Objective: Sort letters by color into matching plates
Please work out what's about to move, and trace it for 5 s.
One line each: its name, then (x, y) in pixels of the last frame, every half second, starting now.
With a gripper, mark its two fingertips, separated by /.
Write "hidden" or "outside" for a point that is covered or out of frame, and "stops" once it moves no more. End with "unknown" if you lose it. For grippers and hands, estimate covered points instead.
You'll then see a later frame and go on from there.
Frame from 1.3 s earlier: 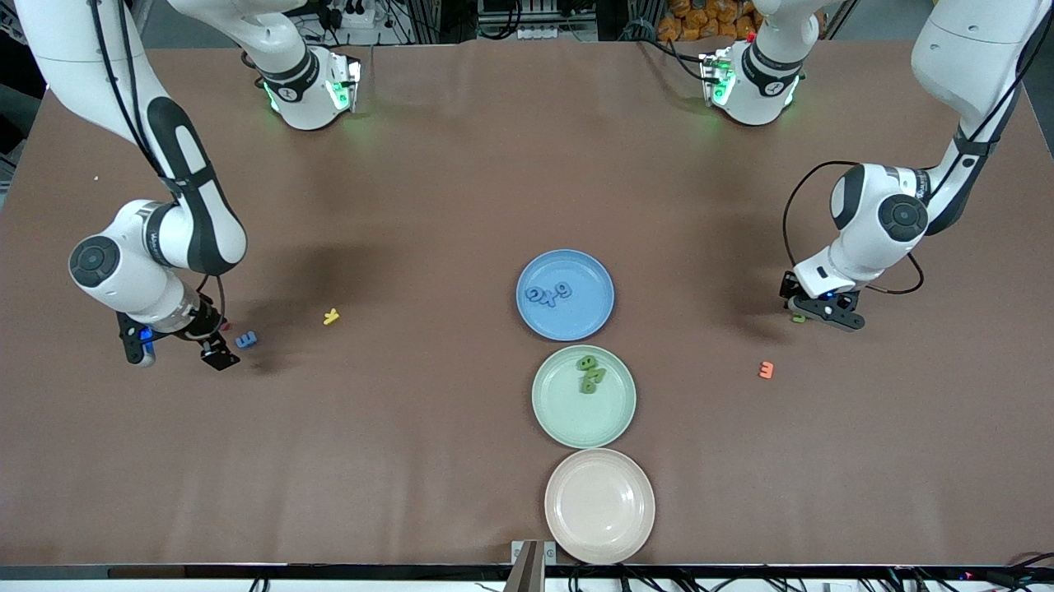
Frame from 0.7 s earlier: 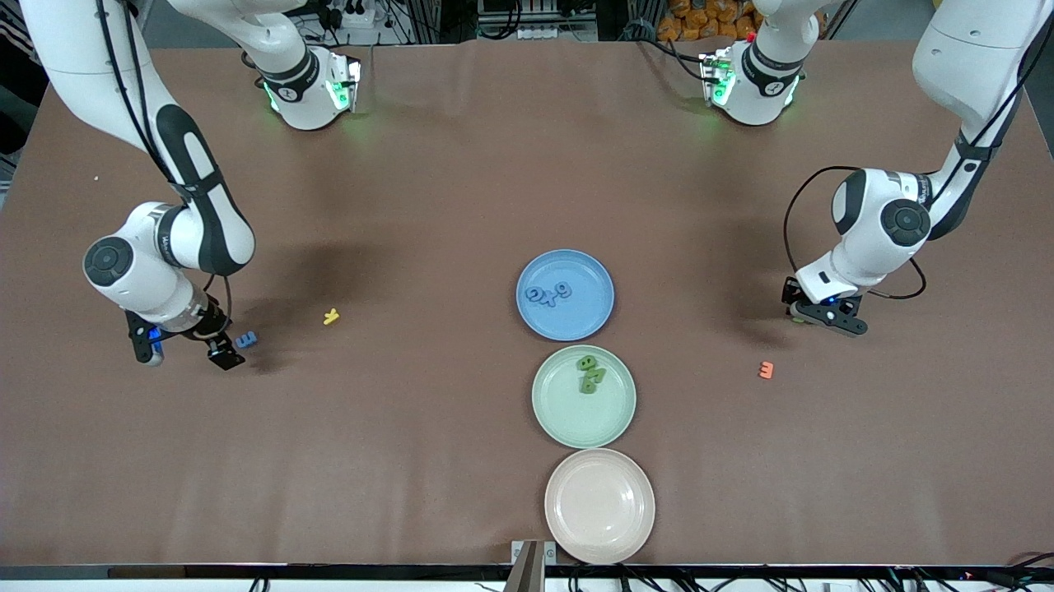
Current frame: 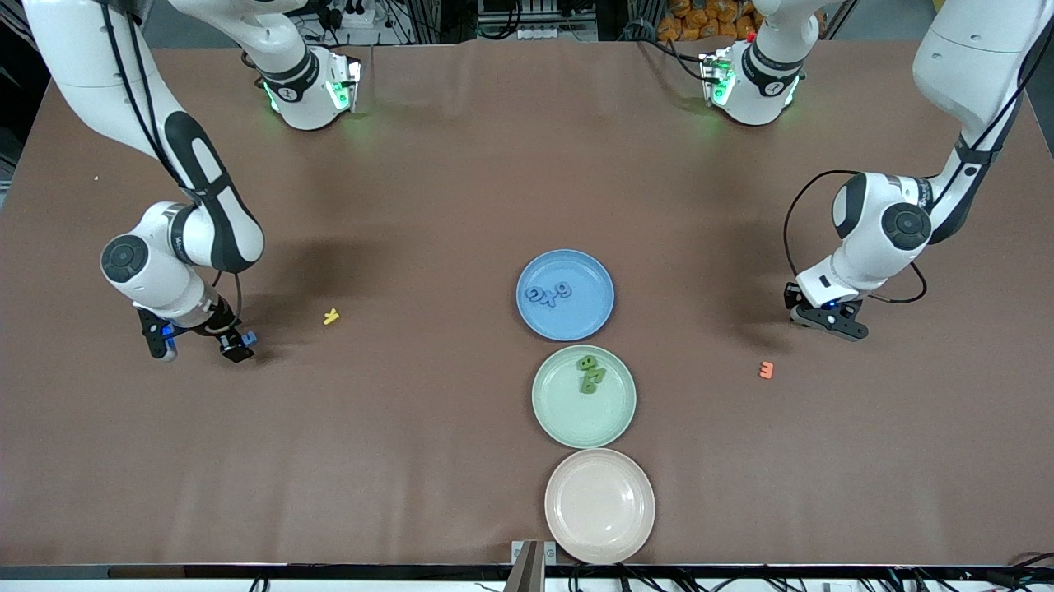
small green letter: hidden hidden (769, 339) (736, 345) hidden (604, 367) (601, 370) stops
robot's left gripper: (793, 318)/(806, 323) (792, 320)/(805, 325) (767, 338)/(781, 343) (700, 346)/(713, 349) (645, 352)/(658, 354) (605, 364)/(618, 364) (587, 364)/(601, 363) (576, 365)/(618, 361) (600, 364)/(645, 362) (676, 357)/(729, 361) (751, 324)/(811, 330)
robot's right gripper: (237, 325)/(248, 354) (241, 331)/(249, 348) (242, 335)/(248, 344) (243, 338)/(252, 344) (249, 353)/(261, 356) (327, 351)/(340, 350) (422, 322)/(435, 319) (481, 291)/(493, 286) (531, 268)/(543, 262) (555, 272)/(568, 265) (532, 286)/(569, 268)

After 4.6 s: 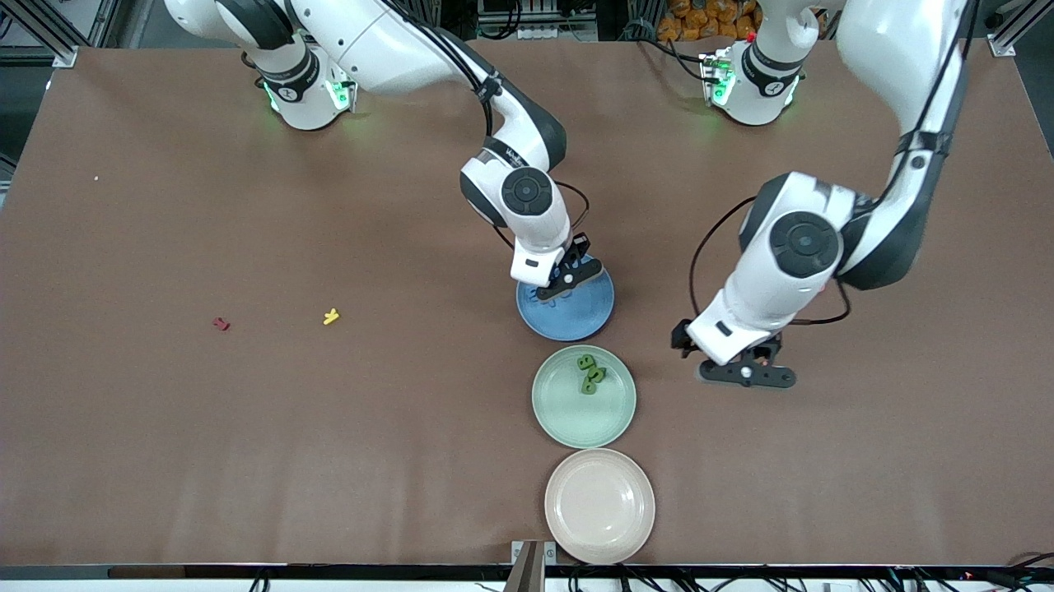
robot's left gripper: (686, 353)/(740, 358) (762, 320)/(822, 325) (820, 290)/(885, 289) (839, 261)/(907, 259) (837, 257)/(905, 255) (805, 265)/(869, 266) (827, 262)/(894, 263) (855, 244)/(923, 242) (869, 232)/(938, 228) (877, 216)/(947, 214) (881, 210)/(952, 207)
robot's right gripper: (554, 273)/(569, 265) (526, 289)/(566, 270) (423, 341)/(467, 322) (263, 381)/(313, 365) (174, 384)/(227, 372) (100, 313)/(161, 303) (57, 216)/(123, 215) (86, 229)/(148, 234) (76, 230)/(136, 240) (62, 229)/(122, 241) (60, 229)/(120, 241)

